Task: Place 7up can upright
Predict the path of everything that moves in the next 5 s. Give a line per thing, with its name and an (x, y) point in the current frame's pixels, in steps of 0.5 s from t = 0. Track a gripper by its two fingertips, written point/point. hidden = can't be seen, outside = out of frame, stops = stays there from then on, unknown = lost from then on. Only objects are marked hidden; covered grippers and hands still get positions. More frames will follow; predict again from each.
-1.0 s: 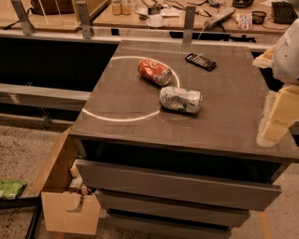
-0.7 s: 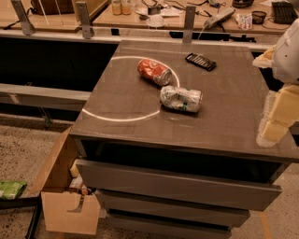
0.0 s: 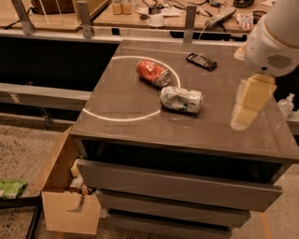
silver and green 7up can: (181, 99) (181, 99) (181, 99) (181, 99) (181, 99) (182, 96) (185, 86) (191, 88) (198, 91) (199, 91) (201, 91)
robot gripper with yellow fingers: (238, 126)/(236, 56) (210, 112)/(213, 56) (187, 109)/(193, 63) (170, 110)/(177, 73) (167, 113)/(173, 82) (167, 109)/(173, 83) (169, 93)/(177, 73) (174, 90)/(183, 72) (183, 91)/(194, 75) (184, 91)/(195, 75) (187, 91)/(198, 76)

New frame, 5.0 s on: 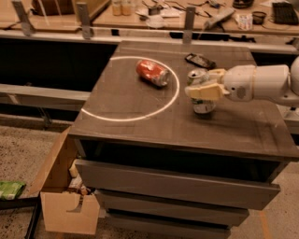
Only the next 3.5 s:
silver and green 7up can: (201, 91) (202, 92) (203, 93) (206, 95) (212, 95) (218, 96) (223, 98) (223, 98)
robot gripper with yellow fingers: (187, 91)/(198, 76) (189, 91)/(200, 76) (191, 93)/(203, 77) (195, 94)/(208, 78) (201, 95)/(215, 78) (205, 97)/(218, 73) (210, 110)/(230, 66) (225, 109)/(248, 64)

